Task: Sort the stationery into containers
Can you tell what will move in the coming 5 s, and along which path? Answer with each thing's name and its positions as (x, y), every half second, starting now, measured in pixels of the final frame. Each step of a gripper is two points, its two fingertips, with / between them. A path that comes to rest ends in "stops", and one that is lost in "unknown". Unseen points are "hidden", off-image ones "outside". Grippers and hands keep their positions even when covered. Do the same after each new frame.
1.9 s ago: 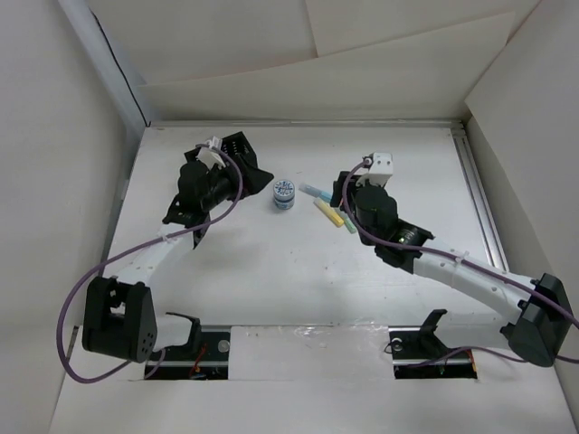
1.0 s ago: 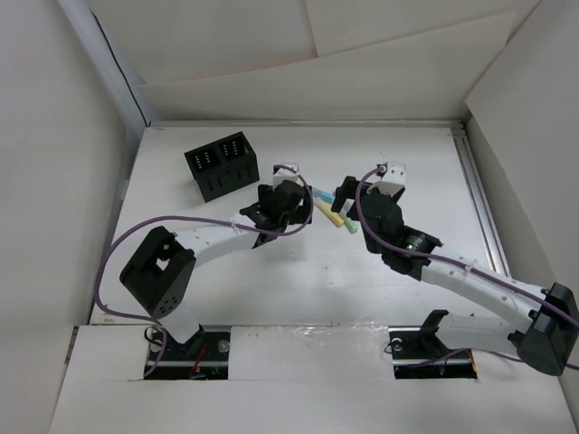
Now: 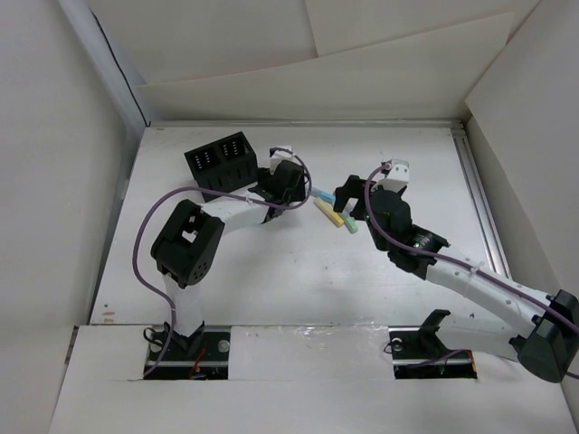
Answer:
robot's left gripper: (273, 190)/(297, 190) (272, 186)/(293, 185) (222, 129)/(242, 120) (225, 136)/(244, 128) (220, 138)/(239, 131) (221, 143)/(241, 136) (244, 131)/(266, 125) (348, 191)/(377, 203) (357, 192)/(383, 204) (362, 198)/(378, 205) (285, 108)/(304, 104)
robot's right gripper: (338, 188)/(369, 192) (341, 188)/(372, 192) (342, 188)/(373, 193) (341, 189)/(372, 193) (341, 189)/(372, 193) (341, 189)/(372, 193) (358, 188)/(370, 190) (408, 158)/(436, 174) (398, 158)/(430, 171) (396, 159)/(427, 171) (392, 160)/(423, 170)

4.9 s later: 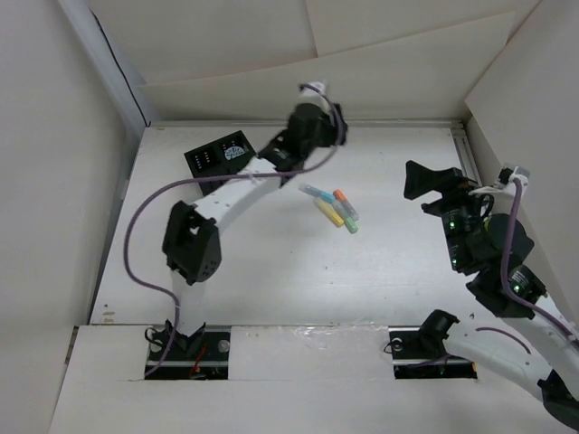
green highlighter: (345, 217) (345, 217) (345, 217) (345, 217) (345, 217) (345, 217) (345, 217) (345, 217) (344, 217) (342, 216) (336, 203)
robot's left gripper: (326, 127)/(345, 127) (224, 129)/(241, 121) (227, 144)/(244, 138) (222, 149)/(248, 139) (249, 144)/(269, 138) (279, 210)/(295, 208) (286, 206)/(302, 204) (286, 205)/(302, 203) (286, 206)/(302, 203) (286, 206)/(302, 204) (292, 201)/(309, 198)
robot's right gripper: (407, 160)/(437, 171) (344, 182)/(377, 184) (342, 184)/(374, 186) (342, 184)/(373, 187) (355, 190)/(360, 191) (350, 215)/(368, 217) (348, 226)/(365, 228) (346, 228)/(358, 228) (343, 228)/(356, 229) (344, 227)/(351, 227) (340, 212)/(347, 212)

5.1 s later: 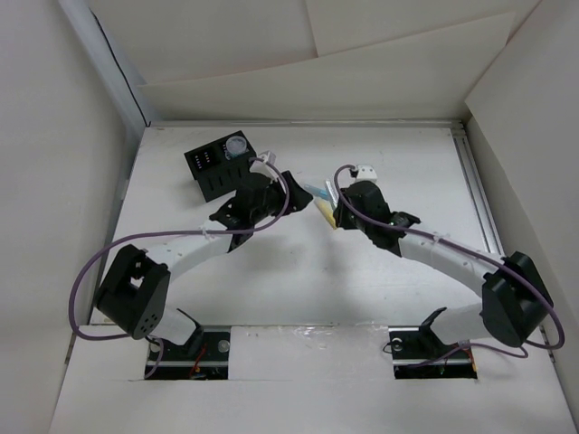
green highlighter: (334, 198) (318, 205) (308, 208) (290, 190) (233, 147) hidden hidden hidden hidden hidden hidden
robot's left gripper: (294, 199)/(311, 196) (298, 198)/(312, 192) (305, 190)/(310, 189) (290, 182)/(294, 180) (216, 128)/(221, 125) (191, 140)/(196, 137) (185, 135)/(190, 133) (185, 139)/(194, 135) (198, 132)/(210, 123) (254, 186)/(265, 180) (261, 194)/(273, 188)
robot's right gripper: (335, 214)/(342, 213) (316, 221)/(322, 220) (310, 224)/(316, 222) (305, 216)/(323, 210) (315, 219)/(334, 214) (319, 218)/(338, 214) (319, 219)/(339, 214) (323, 217)/(344, 215) (325, 222)/(344, 221) (324, 219)/(343, 218) (328, 220)/(335, 220)

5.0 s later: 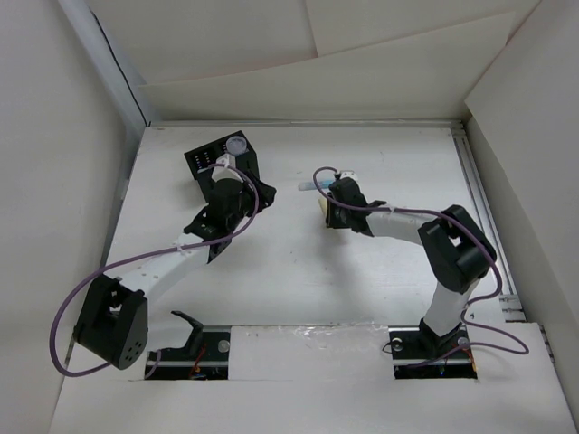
yellow highlighter: (327, 212) (316, 218) (304, 217) (299, 215) (250, 145) (209, 155) hidden hidden hidden hidden (208, 164)
robot's left gripper: (261, 195)/(274, 189) (278, 208)/(291, 203) (296, 209)/(305, 206) (299, 203)/(303, 201) (241, 133)/(246, 130) (182, 140)/(186, 136) (181, 140)/(185, 137) (191, 148)/(198, 143) (189, 143)/(199, 134) (245, 172)/(256, 166) (257, 189)/(268, 184)
robot's right gripper: (328, 221)/(335, 220) (316, 217)/(323, 216) (305, 227)/(311, 225) (299, 231)/(315, 225) (308, 222)/(326, 215) (309, 220)/(328, 213) (311, 218)/(330, 212) (329, 208)/(352, 207) (341, 207)/(369, 212) (345, 209)/(364, 213) (345, 207)/(357, 210)

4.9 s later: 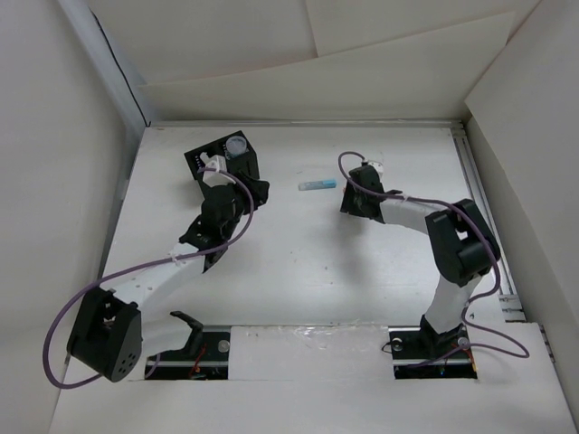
orange highlighter: hidden (349, 203) (322, 207) (309, 215) (301, 219) (287, 191) (242, 160) (204, 150) hidden hidden hidden
robot's left gripper: (255, 187)/(266, 182) (263, 195)/(275, 191) (280, 194)/(291, 191) (286, 200)/(300, 196) (297, 200)/(302, 199) (279, 184)/(284, 181) (209, 115)/(214, 111) (182, 133)/(187, 129) (185, 136)/(190, 132) (189, 142)/(201, 134) (188, 132)/(202, 119)
robot's right gripper: (345, 207)/(358, 210) (347, 208)/(353, 210) (323, 214)/(329, 214) (305, 224)/(311, 222) (300, 223)/(305, 222) (295, 217)/(313, 210) (313, 211)/(333, 205) (316, 208)/(336, 203) (319, 207)/(339, 202) (335, 206)/(340, 206) (323, 192)/(346, 197)

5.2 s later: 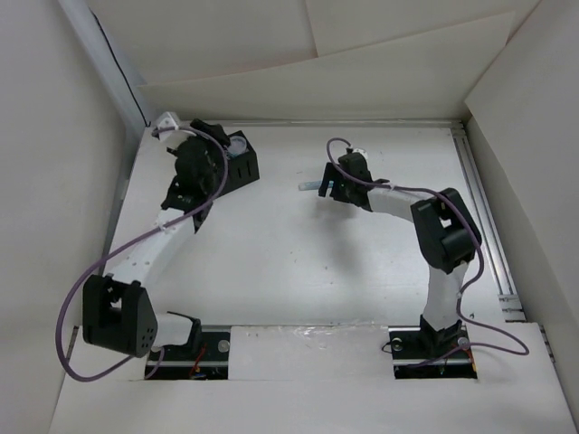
blue highlighter: (317, 185) (317, 184) hidden hidden (308, 206) (302, 212) (296, 217) (294, 218) (269, 182) (247, 148) hidden
robot's left gripper: (205, 138)/(219, 126) (239, 185)/(253, 177) (243, 195)/(257, 189) (240, 194)/(254, 188) (256, 206)/(269, 201) (279, 206)/(292, 201) (288, 210)/(295, 206) (293, 205)/(297, 203) (263, 169)/(268, 166) (200, 122)/(205, 118) (186, 134)/(192, 131)
robot's right gripper: (321, 191)/(343, 196) (317, 180)/(334, 184) (301, 181)/(320, 182) (313, 196)/(320, 196) (322, 228)/(329, 226) (303, 230)/(309, 227) (300, 233)/(306, 230) (295, 236)/(310, 228) (300, 228)/(321, 216) (309, 225)/(323, 218) (308, 224)/(326, 216)

